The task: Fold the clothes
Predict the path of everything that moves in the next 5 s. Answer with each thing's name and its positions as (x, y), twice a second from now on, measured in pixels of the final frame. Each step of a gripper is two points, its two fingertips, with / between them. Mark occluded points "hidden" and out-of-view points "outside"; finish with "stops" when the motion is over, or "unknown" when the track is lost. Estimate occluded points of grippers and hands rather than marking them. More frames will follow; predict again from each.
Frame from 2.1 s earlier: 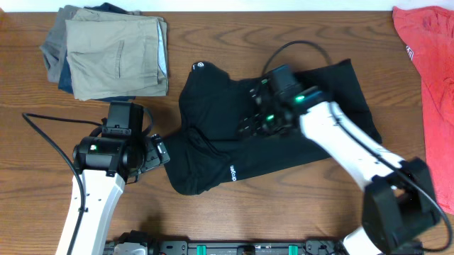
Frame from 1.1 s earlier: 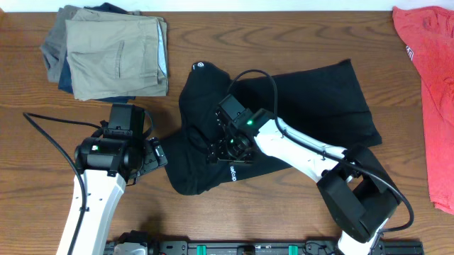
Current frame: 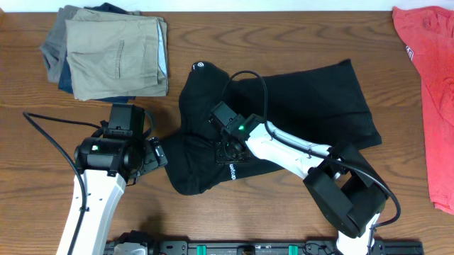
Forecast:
robot's right gripper: (219, 157)/(232, 157) (221, 155)/(233, 154) (219, 150)/(233, 148) (228, 146)/(230, 146) (231, 129)/(231, 129) (226, 118)/(226, 118) (211, 120)/(242, 119) (209, 119)/(231, 118) (205, 147)/(210, 147) (209, 150)/(209, 150) (206, 145)/(206, 145)

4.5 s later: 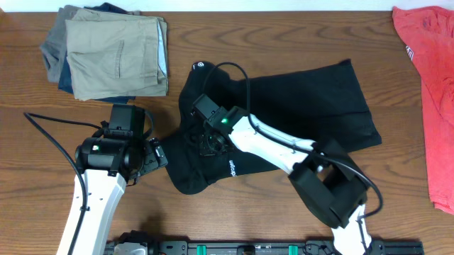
black T-shirt: (266, 125) (266, 125) (266, 125) (266, 125) (266, 125) (266, 125) (266, 125) (264, 127) (249, 134) (229, 145) (229, 145)
robot's left gripper: (119, 167)/(155, 154) (120, 167)/(155, 154) (120, 167)/(155, 154) (120, 168)/(155, 154) (131, 166)/(166, 155) (197, 150)/(199, 150) (218, 156)/(219, 156) (202, 164)/(203, 164) (179, 181)/(180, 181) (151, 183)/(152, 183) (136, 176)/(169, 164)
robot's right gripper: (209, 150)/(209, 150) (206, 145)/(206, 145) (202, 129)/(203, 129) (211, 118)/(213, 118) (264, 80)/(300, 85) (340, 100)/(358, 108) (340, 121)/(352, 126) (334, 125)/(356, 133) (331, 131)/(361, 142) (333, 128)/(367, 141) (315, 128)/(349, 139)

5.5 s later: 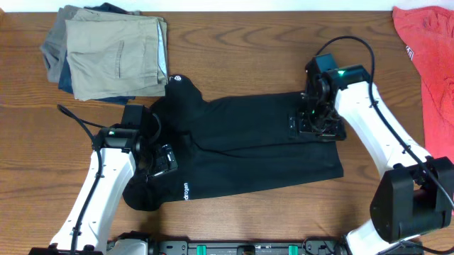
robot's left gripper: (137, 176)/(170, 164) (138, 175)/(171, 163) (138, 174)/(171, 163) (138, 173)/(171, 162) (138, 173)/(171, 162) (138, 173)/(171, 161) (138, 173)/(171, 161) (138, 172)/(171, 161) (144, 121)/(178, 112) (152, 84)/(178, 82) (143, 98)/(170, 96)
robot's right gripper: (291, 138)/(322, 140) (300, 160)/(320, 161) (306, 159)/(327, 158) (309, 163)/(325, 161) (312, 153)/(321, 153) (310, 142)/(325, 142) (315, 125)/(342, 128) (317, 108)/(351, 112) (309, 96)/(343, 101) (309, 105)/(343, 109) (309, 108)/(343, 112)

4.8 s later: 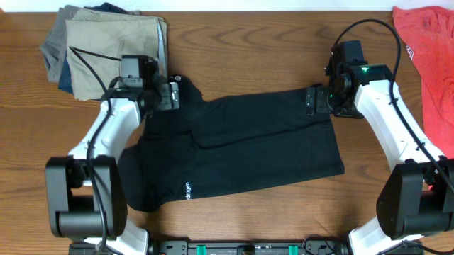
black T-shirt: (229, 145) (229, 145) (229, 145) (229, 145) (229, 145) (229, 145) (230, 144) (232, 144) (233, 148) (233, 155) (233, 162)
robot's left gripper: (149, 95)/(176, 93) (147, 104)/(174, 102) (161, 106)/(162, 106) (161, 106)/(162, 106) (161, 106)/(162, 106) (161, 106)/(162, 106) (163, 105)/(164, 105) (164, 93)/(165, 93) (163, 113)/(163, 113) (153, 136)/(154, 136) (145, 150)/(146, 150)
robot's right gripper: (309, 108)/(343, 111) (309, 111)/(343, 115) (308, 106)/(342, 109) (309, 79)/(343, 79) (303, 77)/(330, 74) (300, 89)/(325, 87) (308, 90)/(315, 90) (325, 97)/(325, 97) (333, 102)/(333, 102) (342, 118)/(342, 118) (344, 126)/(348, 126)

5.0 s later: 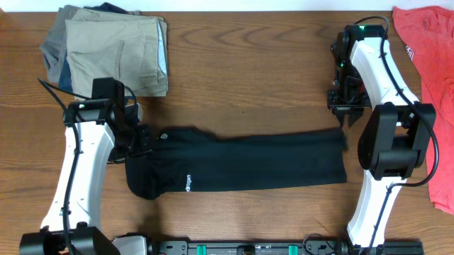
robot's left gripper: (145, 150)/(146, 150) (146, 165)/(149, 164) (139, 163)/(156, 158) (144, 148)/(161, 144) (149, 155)/(164, 151) (156, 163)/(157, 163) (151, 174)/(152, 174) (156, 185)/(157, 185) (153, 198)/(174, 194) (170, 174)/(177, 172) (184, 164)/(185, 164)
robot's right gripper: (344, 126)/(348, 126) (332, 131)/(347, 131) (317, 129)/(341, 131) (299, 128)/(325, 128) (283, 129)/(311, 126) (280, 130)/(308, 126) (283, 137)/(311, 134) (275, 140)/(305, 135) (274, 140)/(304, 135) (271, 139)/(296, 136) (272, 145)/(272, 145)

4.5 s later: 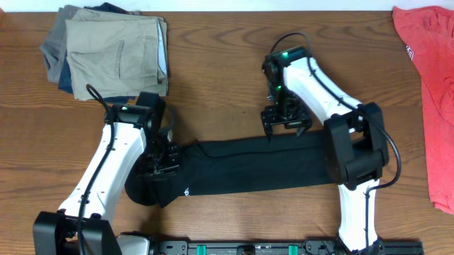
black T-shirt: (236, 167) (236, 167) (236, 167) (240, 165) (254, 157) (262, 152) stops
robot's left gripper: (170, 174)/(177, 172) (184, 164)/(185, 164) (185, 170)/(186, 170) (169, 169)/(170, 169) (182, 159)/(183, 159) (173, 141)/(176, 141) (150, 151)/(180, 143) stops
robot's right gripper: (271, 139)/(296, 136) (272, 145)/(272, 145) (278, 160)/(278, 160) (290, 160)/(290, 160) (314, 149)/(314, 149) (344, 127)/(357, 131) (378, 120)/(409, 141) (367, 126)/(392, 146) (359, 136)/(379, 150) (346, 139)/(359, 147) (356, 147)/(356, 147)

